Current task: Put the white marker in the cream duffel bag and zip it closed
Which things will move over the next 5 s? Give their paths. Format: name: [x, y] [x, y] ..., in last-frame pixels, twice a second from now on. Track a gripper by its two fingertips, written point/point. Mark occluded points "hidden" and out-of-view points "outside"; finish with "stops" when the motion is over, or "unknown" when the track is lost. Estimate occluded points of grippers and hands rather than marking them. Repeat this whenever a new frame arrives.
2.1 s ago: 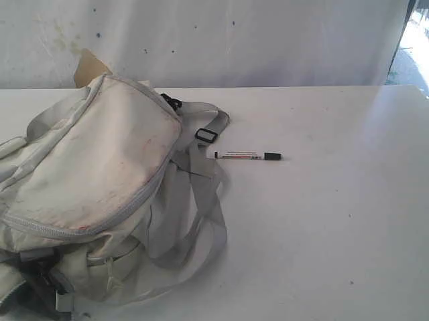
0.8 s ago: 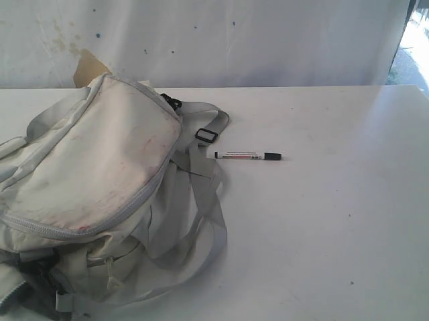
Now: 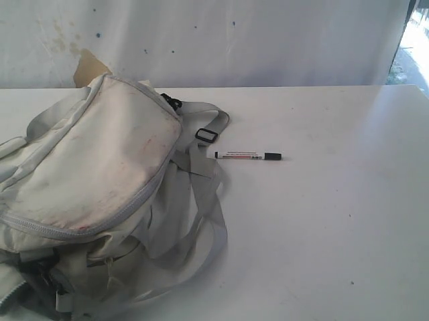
robot's left gripper: outside outside outside outside/[11, 173] outside/[26, 188] [11, 191]/[16, 189] [3, 171]/[4, 170] [4, 170]/[5, 170] [0, 169]/[2, 168] outside/[17, 157] outside/[20, 154]
robot's right gripper: outside [341, 102]/[365, 104] [257, 127]/[283, 132] [157, 184]/[183, 189] [140, 201]/[167, 200] [119, 197]/[160, 202] [131, 170]/[135, 170] [149, 169]/[153, 169] [138, 175]/[160, 175] [133, 161]/[158, 161] [97, 188]/[124, 186]

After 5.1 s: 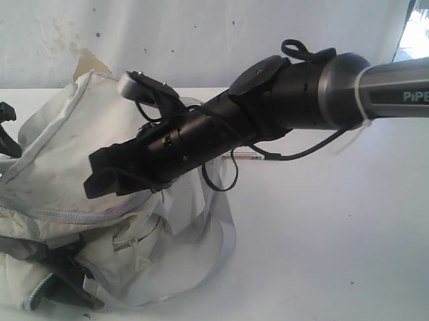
robot's left gripper: outside/[22, 152] outside/[16, 149] outside/[1, 138] outside outside outside/[30, 146] [3, 139]/[44, 123] [31, 163]/[68, 147] [46, 154]/[49, 153] [40, 152]/[41, 152] [27, 153]/[28, 153]
robot's right gripper: [82, 193]/[110, 191] [17, 221]/[55, 219] outside/[11, 247] outside outside/[21, 278] [128, 213]/[170, 189] [146, 166]/[187, 163] [137, 177]/[176, 176] [154, 171]/[156, 171] [161, 158]/[163, 157] [162, 143]/[164, 143]

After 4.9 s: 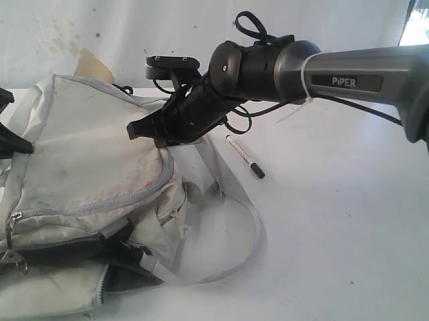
white marker with black cap: [245, 157] [236, 160] stops
robot's left gripper: [27, 152]/[27, 151] [23, 157]/[23, 156] [20, 157]/[21, 156] [20, 157]/[21, 156] [20, 157]/[20, 156] [19, 156]/[20, 156] [18, 156]/[19, 155] [17, 156]/[18, 155] [17, 156]/[18, 155] [17, 160]/[18, 160] [17, 163]/[17, 163]
robot's right gripper: [160, 143]/[162, 142] [159, 146]/[178, 140] [131, 163]/[155, 157] [39, 213]/[72, 205] outside/[15, 243] outside/[17, 248] outside/[13, 241] outside/[16, 240] outside/[2, 255] [4, 259]/[7, 258] [54, 238]/[56, 237]

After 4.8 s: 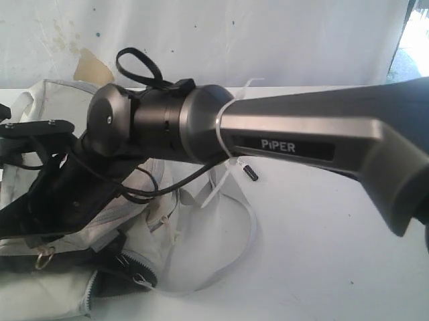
robot's left gripper: [16, 163]/[17, 162] [17, 163]/[18, 163] [18, 164]/[18, 163] [15, 167]/[16, 166] [18, 157]/[19, 157] outside/[15, 118] [82, 170]/[98, 177] [85, 180]/[110, 200] [109, 187]/[128, 219] [111, 208]/[117, 218] [89, 220]/[89, 221]
robot's right gripper: [30, 244]/[32, 243] [76, 231]/[78, 230] [112, 209]/[114, 209] [181, 172]/[182, 171] [187, 158]/[188, 157] [183, 161]/[184, 160] [185, 167]/[187, 166] [186, 168]/[188, 167] [186, 168]/[187, 167] [185, 166]/[186, 165] [181, 160]/[182, 159]

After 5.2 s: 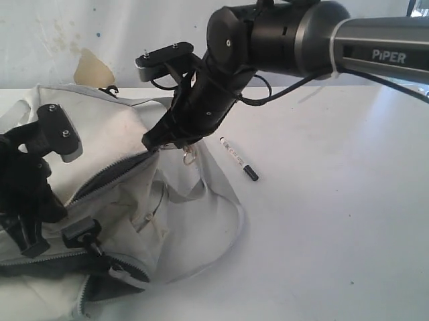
robot's left gripper: [61, 219]/[62, 220] [46, 224]/[47, 225] [37, 214]/[37, 215] [24, 207]/[25, 208] [30, 183]/[55, 217] [64, 169]/[94, 205] [106, 171]/[134, 208] [115, 173]/[133, 193] [120, 163]/[121, 164] [74, 119]/[75, 120] [54, 77]/[55, 77]
robot's right gripper: [179, 143]/[181, 142] [188, 125]/[189, 124] [193, 113]/[194, 112] [199, 112]/[205, 108] [197, 130]/[223, 116] [272, 162]/[281, 158] [314, 177]/[317, 175] [311, 176]/[315, 175] [288, 168]/[307, 162] [258, 165]/[278, 162] [250, 156]/[267, 150]

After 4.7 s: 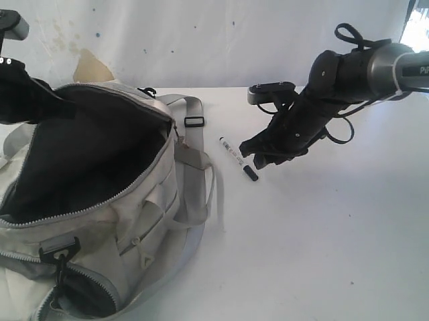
white marker with black cap: [239, 159] [239, 159] [239, 159] [238, 162] [239, 169] [253, 179] [219, 160] [177, 143] [150, 141] [123, 140] hidden
cream duffel bag: [94, 197] [91, 187] stops
robot's left gripper: [67, 107]/[68, 107] [52, 72]/[53, 72] stops
robot's right gripper: [255, 167]/[273, 162] [242, 155]/[259, 147] [229, 162]/[245, 154] [234, 168]/[240, 165] [234, 169]/[240, 166] [250, 184]/[257, 181] [217, 170]/[222, 166] [161, 154]/[167, 152] [113, 136]/[121, 132] [108, 141]/[116, 137] [105, 150]/[138, 139]

